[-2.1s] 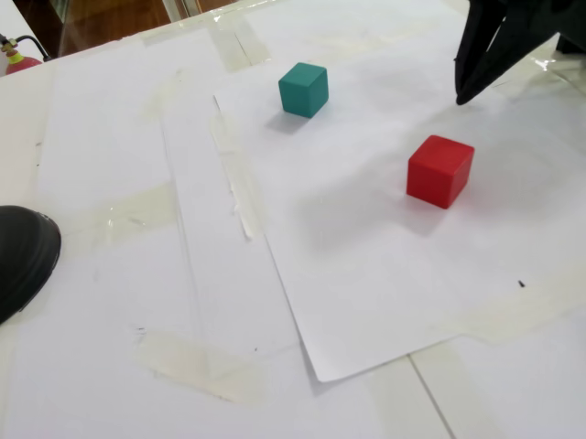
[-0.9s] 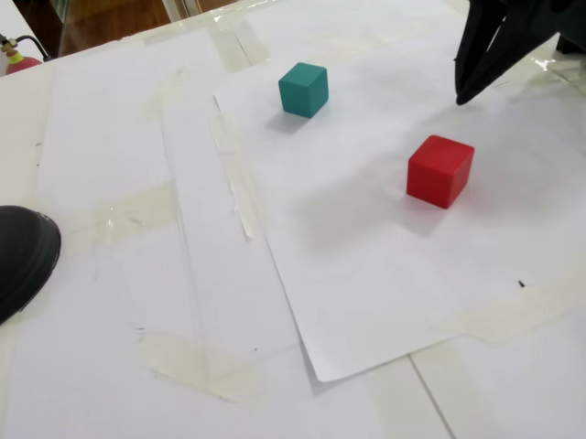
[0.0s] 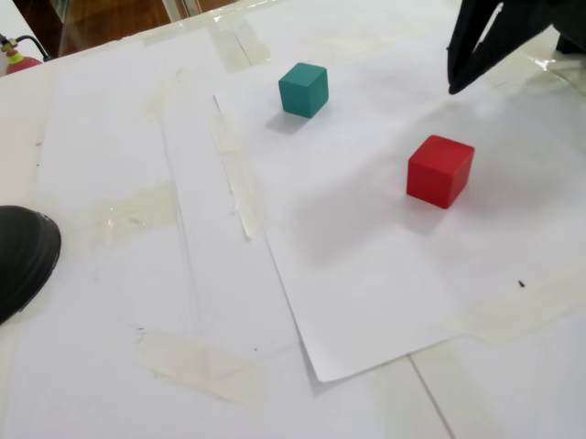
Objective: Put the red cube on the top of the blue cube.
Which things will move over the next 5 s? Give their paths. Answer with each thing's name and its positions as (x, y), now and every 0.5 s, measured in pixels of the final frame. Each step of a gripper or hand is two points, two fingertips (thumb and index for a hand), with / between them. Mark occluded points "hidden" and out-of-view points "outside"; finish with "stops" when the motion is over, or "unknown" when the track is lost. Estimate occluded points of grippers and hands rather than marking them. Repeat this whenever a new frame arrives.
red cube: (440, 171) (440, 171) (440, 171) (440, 171) (440, 171) (440, 171) (440, 171) (440, 171) (443, 172) (455, 177) (447, 139)
gripper: (449, 90)/(449, 90) outside outside (528, 63)/(528, 63) (491, 116)/(471, 110) (481, 150)/(439, 135) (475, 172)/(409, 148) (478, 202)/(414, 179) (475, 206)/(422, 186) (471, 203)/(440, 192) (477, 183)/(445, 174)

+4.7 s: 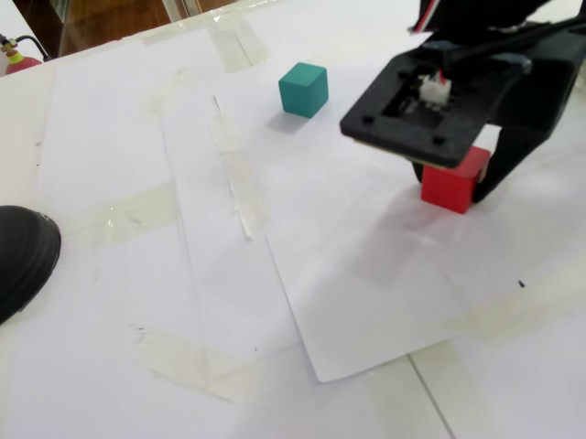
red cube: (456, 177) (441, 114) (384, 44) (335, 11) (316, 10) (302, 15) (298, 29) (296, 36) (295, 43) (296, 57) (296, 57)
gripper: (472, 202)/(441, 191) (464, 148)/(433, 141) (401, 71)/(372, 65) (350, 33)/(326, 27) (332, 39)/(309, 33) (318, 42)/(296, 36) (317, 53)/(296, 47) (312, 59)/(291, 53) (312, 67)/(291, 62) (312, 81)/(291, 75) (311, 81)/(290, 75)

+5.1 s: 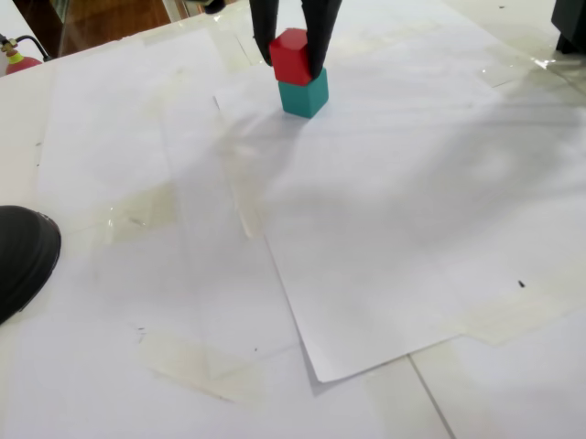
red cube: (296, 57) (296, 57) (296, 57) (296, 57) (296, 57) (296, 57) (296, 57) (274, 52) (290, 91) stops
teal-blue cube: (303, 90) (303, 90) (303, 90) (303, 90) (303, 90) (303, 90) (303, 90) (303, 90) (328, 105) (412, 133) (451, 172)
human hand: outside outside outside outside outside outside outside (287, 34)/(255, 25) (371, 70)/(295, 79) (442, 127)/(377, 150) (402, 58)/(338, 84)
gripper: (311, 82)/(283, 73) (330, 89)/(279, 74) (335, 59)/(280, 45) outside (461, 24)/(461, 24) (450, 42)/(450, 42) (456, 44)/(456, 44) (460, 53)/(460, 53) (457, 68)/(457, 68) (454, 66)/(454, 66) (453, 75)/(453, 75)

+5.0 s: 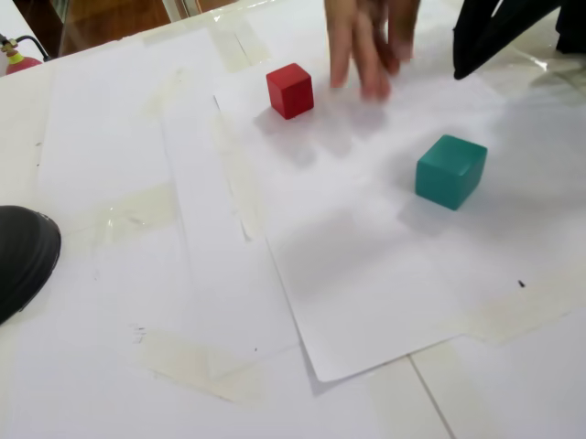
gripper: (453, 75)/(453, 75) (450, 93)/(450, 93) (452, 59)/(452, 59) outside (333, 16)/(333, 16) (331, 42)/(319, 32) (310, 81)/(287, 61) (296, 90)/(274, 70) (305, 111)/(284, 93) (303, 113)/(287, 98) (302, 114)/(290, 103)

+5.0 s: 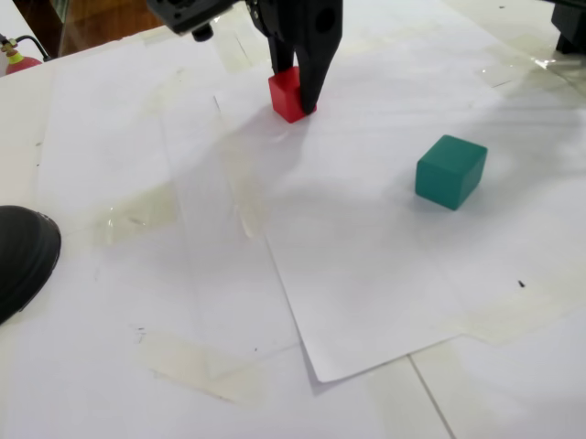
red cube: (292, 94) (308, 44) (401, 24) (475, 42) (490, 78) (473, 107) (463, 120) (456, 128) (452, 134) stops
gripper: (302, 114)/(290, 103) (318, 75)/(303, 62) (411, 54)/(385, 42) (512, 55)/(474, 48) (509, 113)/(473, 102) (481, 139)/(449, 127) (478, 146)/(447, 134) (468, 158)/(439, 145) (466, 163)/(432, 148) (480, 162)/(419, 134) (507, 148)/(417, 114)

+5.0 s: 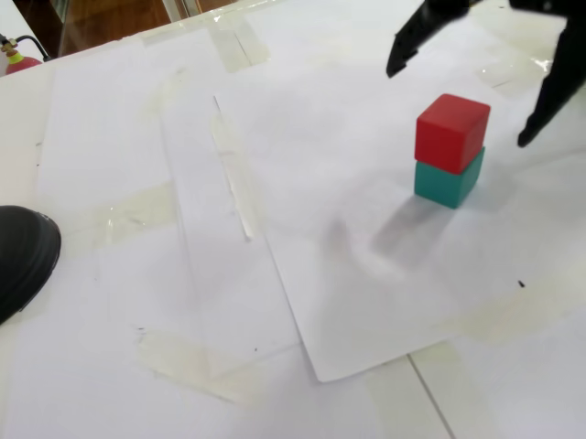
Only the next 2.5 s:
gripper: (507, 148)/(417, 114) (523, 1)/outside (506, 27)/(503, 25) (456, 90)/(456, 90) (448, 105)/(448, 105) (450, 107)/(450, 107)

